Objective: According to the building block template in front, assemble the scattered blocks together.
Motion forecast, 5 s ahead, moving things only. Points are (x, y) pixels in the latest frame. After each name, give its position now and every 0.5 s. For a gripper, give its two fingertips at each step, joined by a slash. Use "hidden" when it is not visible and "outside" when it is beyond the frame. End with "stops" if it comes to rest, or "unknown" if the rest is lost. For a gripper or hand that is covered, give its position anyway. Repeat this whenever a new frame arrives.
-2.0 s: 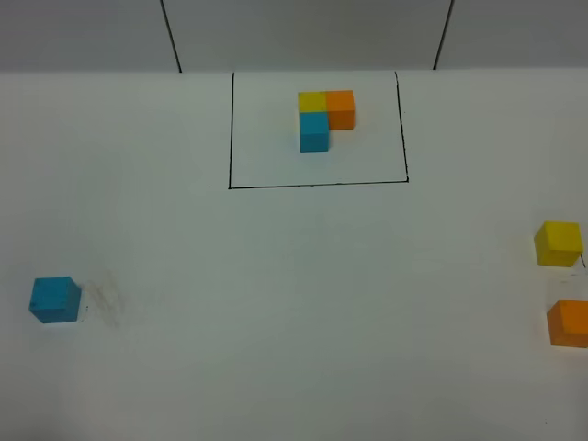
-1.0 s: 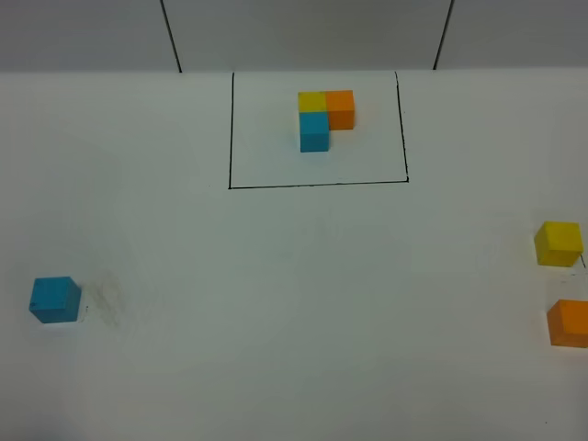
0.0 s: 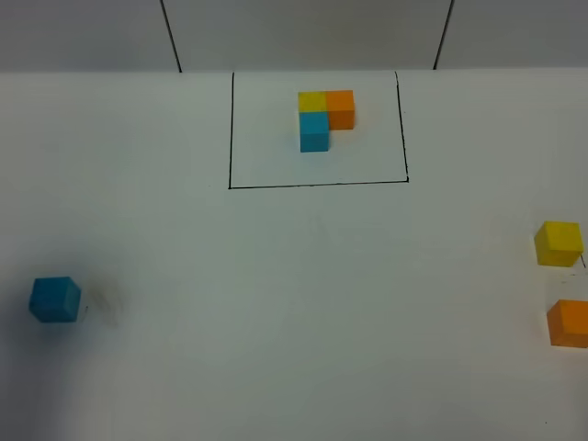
blue cube: (55, 300) (55, 300) (55, 300) (55, 299) (63, 287) (128, 221) hidden (290, 286) hidden hidden (302, 298)
left gripper: outside (32, 262)/(5, 264) (70, 280)/(13, 280) (81, 293)/(15, 297) (81, 283)/(41, 286) (154, 213)/(131, 232) (262, 244)/(248, 274) (302, 282)/(294, 319) (308, 295)/(299, 330) (309, 296)/(297, 331) (318, 264)/(304, 301)

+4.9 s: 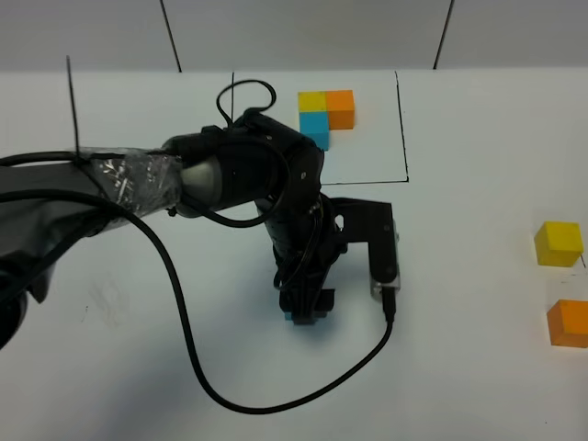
left gripper: (316, 282)/(304, 321) (264, 187)/(240, 223) (127, 129)/(88, 180) outside outside outside outside outside outside outside outside

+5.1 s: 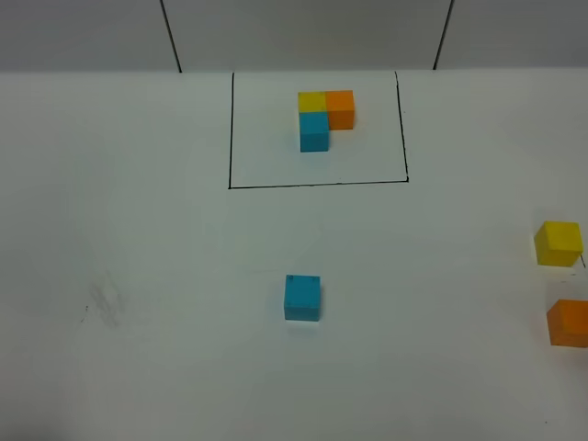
yellow cube: (559, 243) (559, 243) (559, 243) (559, 243) (561, 243) (477, 227) (393, 212) (340, 210) (325, 227) (310, 243) (302, 254)
right gripper: outside (570, 192)/(586, 189) (542, 220)/(586, 217) (533, 241)/(586, 237) (541, 251)/(584, 246) (456, 235)/(500, 231) (372, 219)/(416, 217) (318, 218)/(362, 216) (303, 234)/(347, 233) (289, 250)/(332, 250) (281, 261)/(323, 261)

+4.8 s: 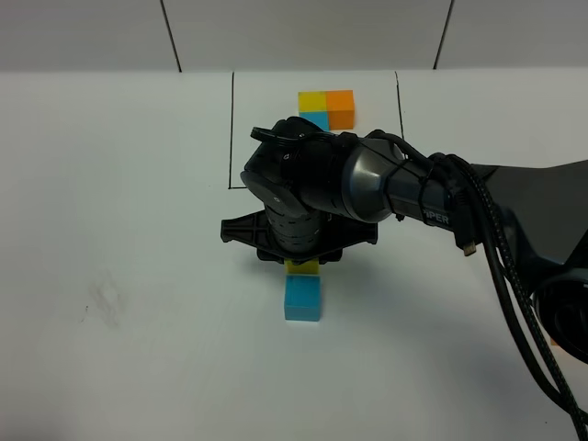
yellow cube: (301, 253) (303, 256) (305, 259) (306, 264) (307, 270) stops
right gripper: (280, 260)/(322, 260) (282, 262)/(324, 263) (284, 265)/(326, 266) (285, 269)/(327, 271) (286, 275)/(328, 278) (285, 275)/(328, 278) (275, 275)/(331, 278) (269, 203)/(329, 196) (452, 28)/(514, 20) outside outside

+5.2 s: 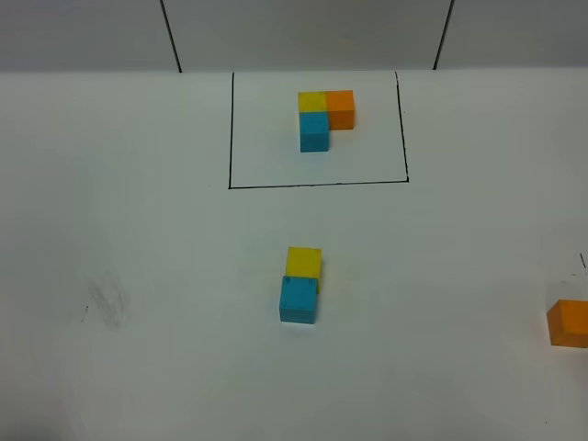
orange cube: (571, 323) (571, 323) (571, 323) (571, 323) (571, 323) (527, 292) (469, 252) (393, 261) (361, 255) (350, 255) (336, 269)
right gripper: outside outside (564, 314)/(586, 312) (545, 319)/(586, 316) (542, 326)/(586, 322) (518, 294)/(530, 308) (477, 249)/(454, 286) (394, 261)/(393, 295) (360, 255)/(366, 291) (350, 255)/(356, 291) (337, 268)/(344, 302)

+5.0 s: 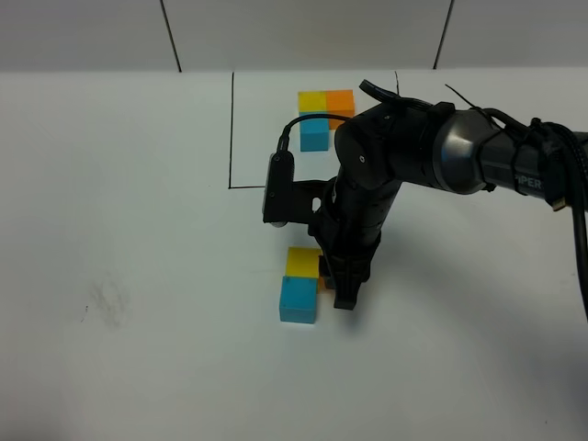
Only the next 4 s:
right gripper: (337, 268)/(344, 302) (333, 267)/(340, 302) (336, 262)/(347, 294) (343, 254)/(362, 282) (347, 248)/(372, 273) outside outside outside outside

